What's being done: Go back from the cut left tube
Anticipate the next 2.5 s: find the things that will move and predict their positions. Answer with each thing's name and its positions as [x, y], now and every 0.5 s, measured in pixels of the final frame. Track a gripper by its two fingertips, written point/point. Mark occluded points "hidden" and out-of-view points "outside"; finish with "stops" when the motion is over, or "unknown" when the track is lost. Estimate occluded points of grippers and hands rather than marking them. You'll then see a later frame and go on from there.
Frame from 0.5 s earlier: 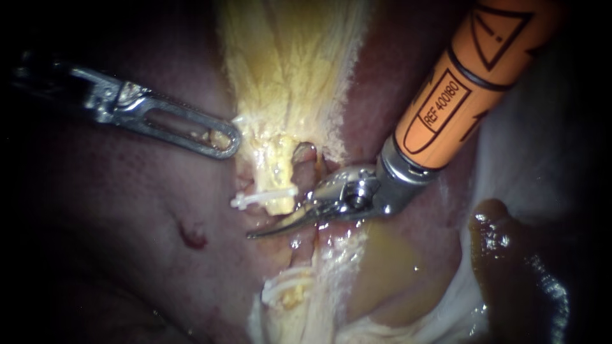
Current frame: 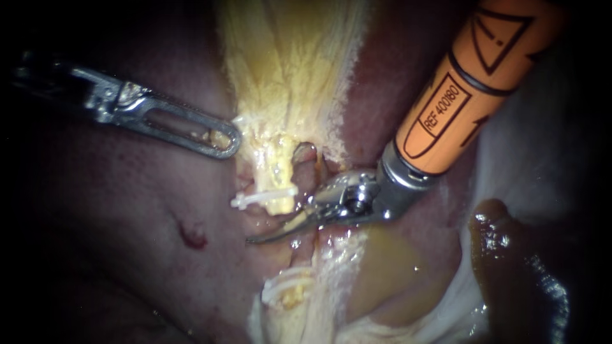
yellow cut tube with white clip: [274, 176] [274, 176] [274, 176] [284, 178] [294, 181] [302, 183]
left gripper: [238, 142]/[235, 147] [237, 142]/[234, 147] [236, 142]/[233, 147] [253, 147]/[250, 152] [270, 151]/[267, 156] [283, 155]/[280, 160]
right gripper: [246, 239]/[251, 244] [251, 227]/[261, 263] [322, 202]/[332, 253] [343, 191]/[352, 243] [364, 180]/[372, 233] [381, 171]/[388, 226]

